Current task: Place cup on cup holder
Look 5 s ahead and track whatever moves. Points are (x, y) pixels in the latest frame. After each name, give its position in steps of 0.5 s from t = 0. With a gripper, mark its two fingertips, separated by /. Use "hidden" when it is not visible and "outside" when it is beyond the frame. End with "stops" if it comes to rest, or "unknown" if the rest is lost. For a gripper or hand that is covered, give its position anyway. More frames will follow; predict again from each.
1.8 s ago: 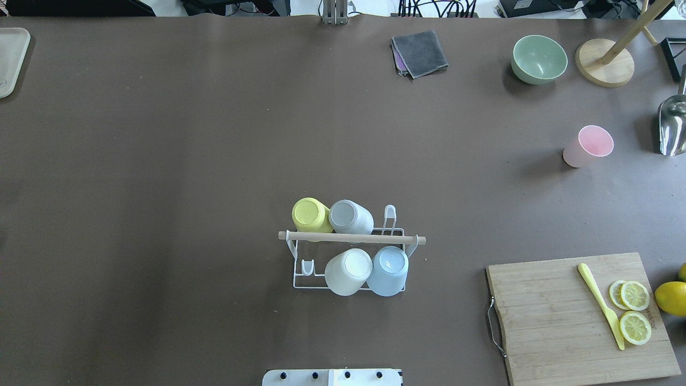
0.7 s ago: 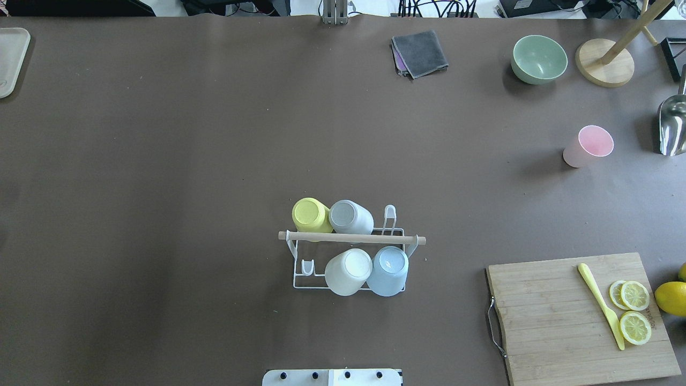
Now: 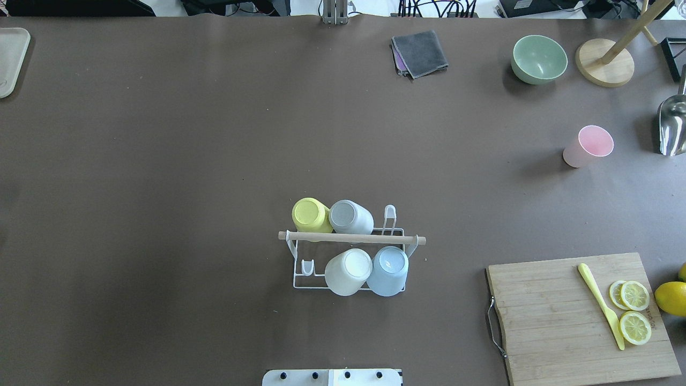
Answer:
robot's right gripper: outside outside outside outside outside outside (649, 135)/outside (625, 139)/(661, 112) (602, 136)/(631, 107) (573, 124)/(593, 94) (562, 146)/(575, 112)

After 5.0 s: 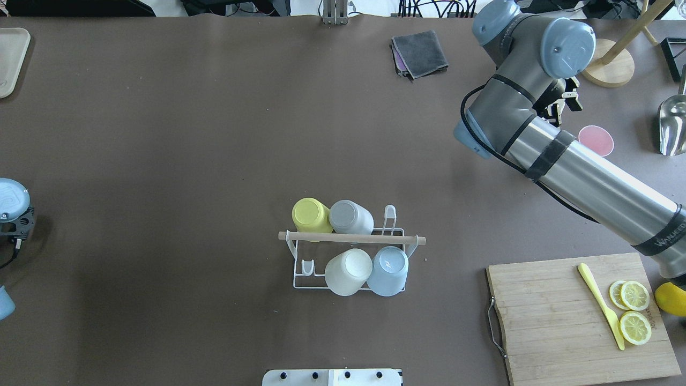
pink cup: (588, 146) (588, 146) (588, 146) (588, 146) (588, 146) (588, 146) (589, 146) (591, 146) (593, 138) (585, 128) (556, 121)
mint green cup: hidden hidden hidden hidden hidden hidden hidden (1, 127) (16, 124) (44, 125) (82, 137)
robot's left gripper: outside outside outside outside outside outside outside outside outside/(12, 139) (40, 111)/(57, 140) (84, 104)/(98, 136)
robot's right gripper: (561, 146)/(574, 112) (569, 150)/(575, 117) (573, 158)/(580, 126) (568, 163)/(572, 130) (573, 164)/(575, 132) (582, 164)/(583, 132) (587, 165)/(588, 133) (591, 163)/(590, 134) (592, 157)/(590, 132) (588, 145)/(588, 119) (562, 134)/(566, 109)

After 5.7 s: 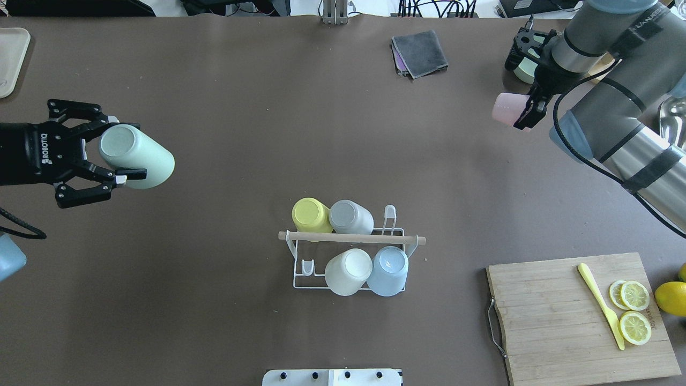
pink cup: (514, 110) (483, 89) (447, 92) (406, 111) (395, 134) (393, 160) (392, 187) (391, 202) (396, 205) stops
mint green cup: (137, 155) (212, 199) (265, 232) (297, 254) (305, 265) (305, 267) (306, 277) stops
robot's left gripper: (141, 134)/(147, 173) (222, 179)/(226, 220) (285, 213)/(291, 253) (307, 236)/(312, 274) (311, 246)/(316, 284) (313, 246)/(316, 284) (310, 239)/(315, 291) (300, 219)/(307, 271) (240, 176)/(252, 223) (152, 149)/(173, 187) (44, 138)/(79, 169)
robot's right gripper: (515, 126)/(523, 104) (479, 104)/(487, 81) (442, 101)/(450, 75) (394, 128)/(404, 100) (386, 153)/(396, 123) (381, 182)/(390, 150) (380, 207)/(389, 175) (380, 222)/(389, 189) (385, 224)/(395, 192) (387, 223)/(396, 190) (392, 225)/(403, 185)

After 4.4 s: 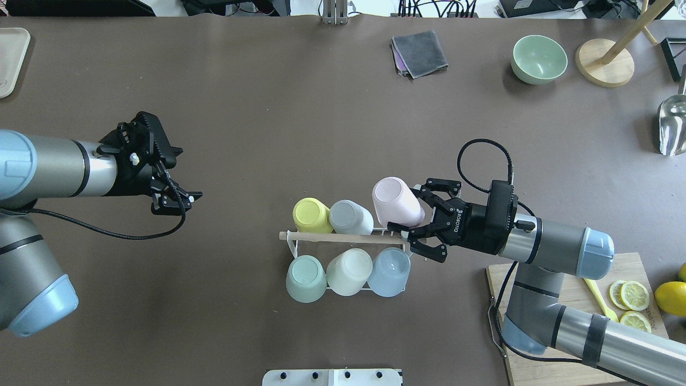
pink cup: (398, 205) (399, 206) (391, 217) stops
robot's left gripper: (179, 155)/(197, 195) (70, 139)/(102, 171) outside/(32, 173) outside outside outside outside outside outside stops
robot's right gripper: (386, 223)/(396, 191) (390, 223)/(400, 188) (397, 218)/(410, 175) (433, 198)/(442, 155) (515, 189)/(518, 152) (591, 155)/(605, 134) (657, 128)/outside outside outside outside outside

